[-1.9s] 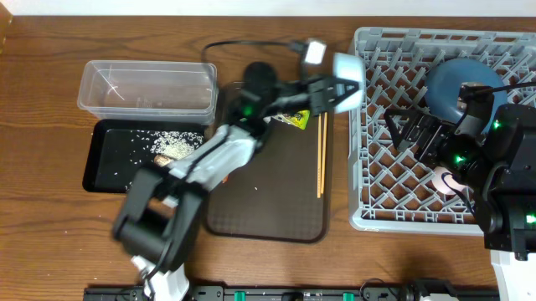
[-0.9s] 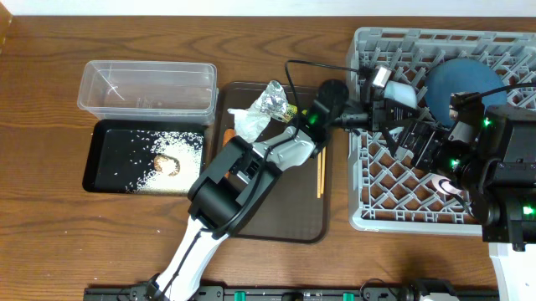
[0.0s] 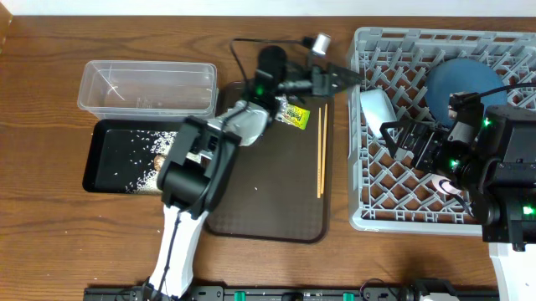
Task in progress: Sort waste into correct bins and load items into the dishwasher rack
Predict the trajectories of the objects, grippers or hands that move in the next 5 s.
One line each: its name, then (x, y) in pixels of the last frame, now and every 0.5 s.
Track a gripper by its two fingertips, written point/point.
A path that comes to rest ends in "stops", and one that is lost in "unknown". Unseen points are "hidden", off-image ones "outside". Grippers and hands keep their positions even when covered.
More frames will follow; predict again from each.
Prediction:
silver and yellow foil wrapper: (280, 106) (280, 106) (280, 106) (280, 106) (275, 112) (252, 101) (224, 86) (197, 71) (192, 69) (198, 93) (198, 93)
crumpled white napkin: (248, 125) (248, 125) (248, 125) (248, 125) (243, 123) (222, 104) (197, 80) (172, 57) (180, 70) (173, 99) (173, 99)
robot's left gripper: (348, 77)/(357, 75) (284, 49)/(299, 36) (231, 96)/(271, 100) (231, 114)/(264, 122) (241, 129)/(242, 129) (220, 95)/(221, 95) (199, 93)/(200, 94) (153, 72)/(154, 72) (153, 78)/(177, 78) (147, 80)/(170, 78) (211, 138)/(236, 143)
robot's right gripper: (383, 127)/(419, 139) (374, 132)/(412, 136) (372, 130)/(409, 135) (369, 130)/(405, 137) (369, 129)/(405, 136) (370, 127)/(406, 133) stops

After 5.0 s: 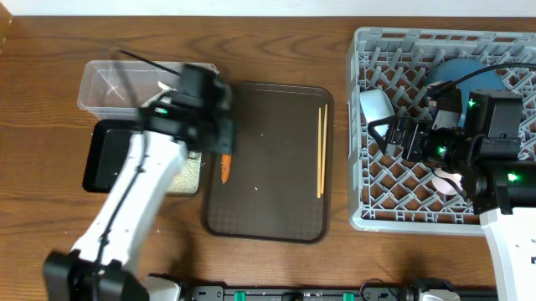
orange carrot: (227, 155) (227, 155) (230, 156) (218, 156) (173, 161) (187, 163) stops
wooden chopstick: (319, 153) (319, 153) (319, 153) (319, 153) (319, 153) (319, 153) (319, 153) (319, 153) (318, 153) (315, 147) (309, 139)
robot's left gripper: (211, 138)/(236, 143) (223, 143)/(246, 149) (226, 151)/(240, 154) (219, 148)/(226, 150) (163, 160)/(170, 157) (155, 169)/(181, 156) (180, 147)/(210, 143) (152, 161)/(197, 153) stops
robot's right gripper: (370, 124)/(406, 130) (369, 129)/(406, 135) (369, 130)/(406, 136) (369, 130)/(406, 137) (369, 130)/(406, 137) (369, 130)/(406, 137) (340, 140)/(363, 140) (301, 138)/(316, 139) (304, 139)/(314, 140) (310, 140)/(310, 140) (325, 120)/(325, 120)

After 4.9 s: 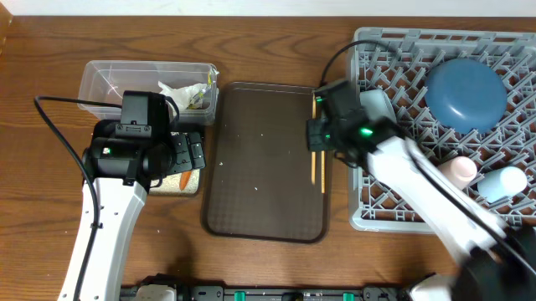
wooden chopstick: (313, 139) (292, 141) (278, 143) (279, 142) (287, 131) (395, 101) (408, 119) (401, 127) stops
wooden chopstick: (322, 148) (322, 148) (322, 148) (322, 148) (322, 148) (322, 148) (322, 148) (322, 148) (320, 148) (318, 149) (351, 137)
robot's right gripper: (313, 127)/(313, 127) (393, 103)/(393, 103) (286, 143)/(309, 133) (280, 147)/(282, 145) (289, 141)/(289, 141) (404, 100)/(404, 100) (397, 107)/(419, 108) (314, 123)/(327, 120) (306, 137)/(317, 138) (313, 143)/(313, 143) (311, 118)/(311, 118)

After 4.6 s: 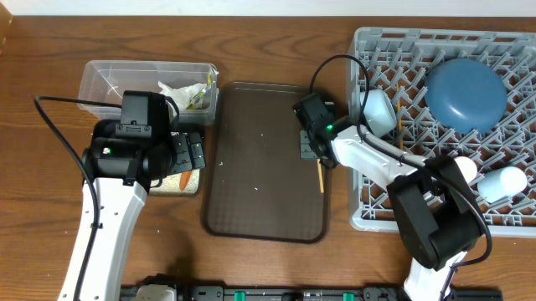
wooden chopstick: (317, 149) (359, 134) (401, 120) (416, 127) (413, 135) stops
robot's right gripper: (312, 144)/(312, 144) (327, 106)/(327, 106) (423, 99)/(423, 99) (407, 110)/(439, 114) (375, 117)/(421, 111) (368, 154)/(410, 141) (371, 159)/(417, 133) (357, 187)/(398, 160) (353, 191)/(393, 165) (350, 193)/(388, 168) (350, 193)/(388, 168)

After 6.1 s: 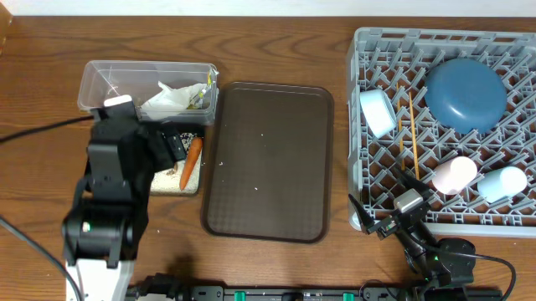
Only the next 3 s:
robot's left gripper: (119, 137)/(168, 125) (130, 148)/(180, 144) (141, 167)/(187, 165) (149, 170)/(193, 169) stops

